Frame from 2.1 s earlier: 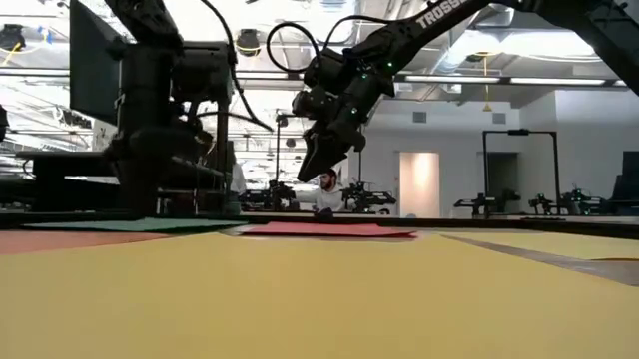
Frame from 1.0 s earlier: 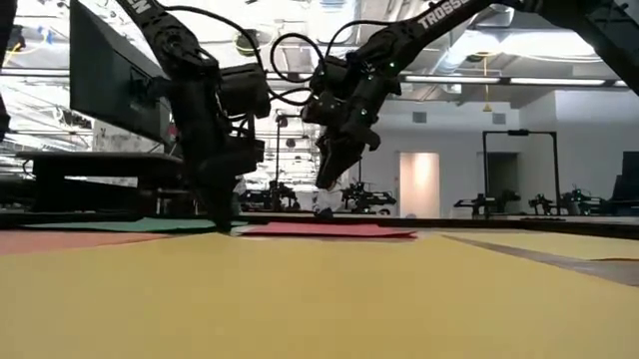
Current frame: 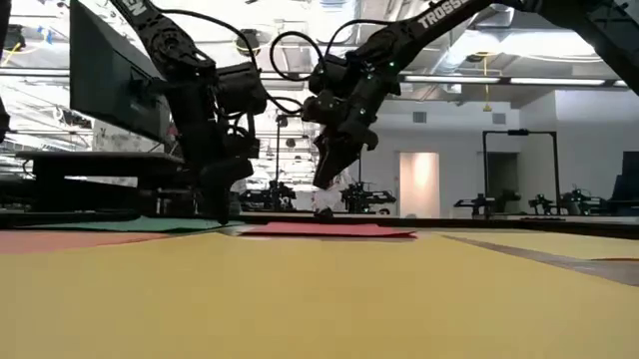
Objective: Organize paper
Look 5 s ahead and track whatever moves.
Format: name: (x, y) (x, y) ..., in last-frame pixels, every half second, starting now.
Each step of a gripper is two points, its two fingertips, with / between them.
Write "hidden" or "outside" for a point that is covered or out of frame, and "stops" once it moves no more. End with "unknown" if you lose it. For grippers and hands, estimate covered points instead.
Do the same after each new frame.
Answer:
left gripper: (221, 223)/(226, 222) (232, 217)/(237, 216) (247, 219)/(252, 218) (238, 224)/(243, 223) (239, 222)/(244, 221) (240, 224)/(245, 223) (232, 227)/(237, 226) (228, 226)/(233, 225) (261, 204)/(266, 203) (312, 163)/(317, 161) (374, 141)/(379, 135)
right gripper: (313, 184)/(323, 189) (308, 182)/(317, 186) (305, 180)/(311, 183) (309, 182)/(315, 185) (309, 182)/(316, 185) (309, 182)/(316, 185) (308, 182)/(315, 185) (306, 181)/(313, 184) (323, 165)/(330, 168) (378, 131)/(384, 134) (504, 137)/(511, 142)

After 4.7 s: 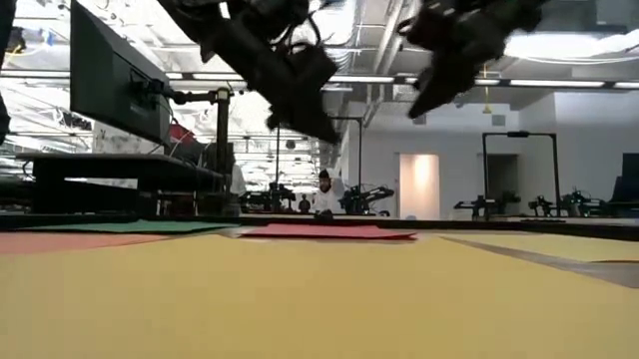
yellow paper sheet: (581, 244) (581, 244) (581, 244) (581, 244) (573, 246) (559, 249) (543, 253) (539, 253) (547, 247) (557, 243) (567, 241)
left gripper: (335, 143)/(340, 140) (399, 141)/(404, 133) (402, 150)/(409, 141) (408, 143)/(414, 134) (407, 143)/(412, 136) (405, 144)/(410, 138) (402, 145)/(408, 140) (434, 207)/(440, 203) (438, 233)/(444, 230) (437, 227)/(444, 224) (437, 217)/(444, 214)
right gripper: (408, 114)/(414, 118) (568, 153)/(576, 158) (637, 224)/(637, 226) (625, 239)/(637, 240) (600, 251)/(615, 252) (606, 259)/(616, 260) (634, 262)/(635, 263) (637, 260)/(637, 262) (637, 259)/(637, 261) (637, 250)/(637, 255) (637, 238)/(637, 248)

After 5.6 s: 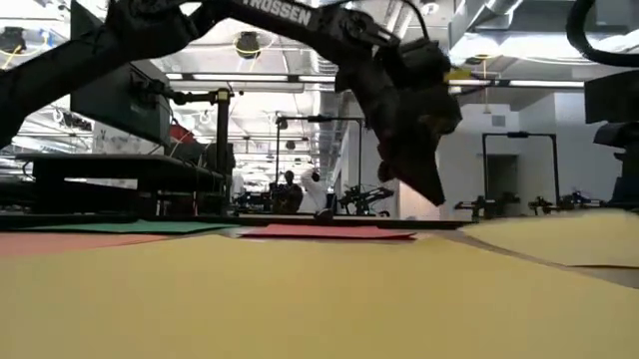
yellow paper sheet: (579, 237) (580, 241) (582, 244) (583, 248) (585, 250) (591, 238) (586, 244) (577, 255) (577, 257) (581, 247) (581, 252)
left gripper: (437, 205)/(444, 201) (445, 209)/(451, 205) (453, 213)/(459, 209) (463, 219)/(468, 215) (482, 238)/(487, 233) (492, 245)/(498, 240) (488, 245)/(495, 241) (485, 246)/(492, 241) (492, 248)/(498, 243) stops

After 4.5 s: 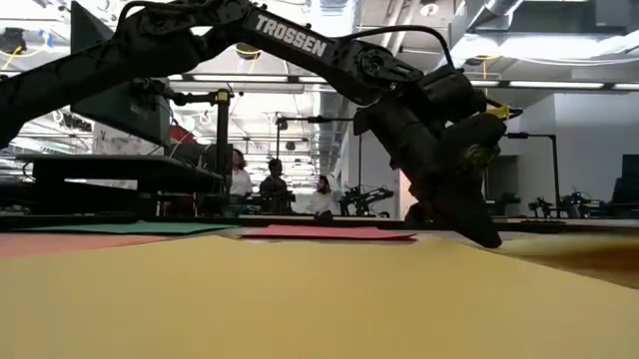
yellow paper sheet: (581, 247) (581, 252) (581, 254) (581, 254) (583, 248) (589, 226) (586, 189) (571, 170) (565, 163) (556, 140) (517, 84)
left gripper: (494, 248)/(501, 243) (490, 248)/(496, 243) (488, 248)/(494, 243) (488, 248)/(494, 243) (488, 248)/(494, 243) (490, 248)/(496, 243) (495, 249)/(501, 244) (497, 248)/(503, 243) (499, 236)/(507, 229) (502, 212)/(509, 204) (485, 144)/(493, 135)
right gripper: outside outside outside outside outside outside outside outside (637, 194)/(637, 197) (612, 177)/(617, 180) (534, 126)/(541, 131)

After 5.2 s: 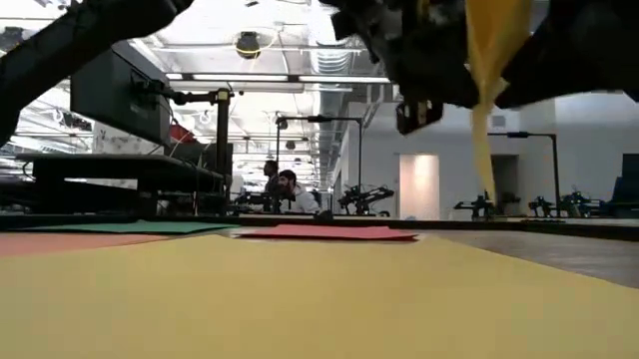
yellow paper sheet: (494, 55) (457, 35) (464, 55) (379, 115) (401, 135) stops
left gripper: (473, 108)/(481, 99) (431, 35)/(441, 25) (364, 45)/(384, 35) (235, 95)/(285, 75) (185, 114)/(257, 48) (87, 48)/(113, 29) outside outside outside outside (78, 163)/(182, 108)
right gripper: (494, 100)/(500, 107) (461, 63)/(469, 69) (479, 70)/(489, 75) outside outside outside outside outside outside outside outside

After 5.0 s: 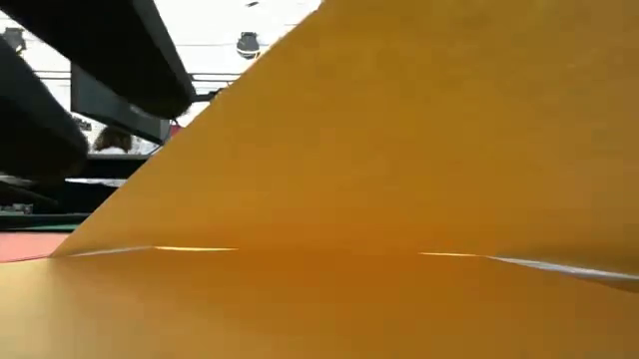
yellow paper sheet: (401, 137) (411, 140) (406, 222) (394, 291) (394, 291) (394, 291) (394, 291) (394, 291) (397, 291) (408, 291) (418, 292)
left gripper: (78, 163)/(182, 108) (142, 185)/(215, 122) (180, 245)/(235, 165) (211, 286)/(252, 196) (161, 93)/(193, 67) (46, 95)/(67, 90) (4, 201)/(14, 196) (19, 248)/(34, 245) (50, 265)/(71, 263) (100, 259)/(119, 257) (150, 251)/(167, 249)

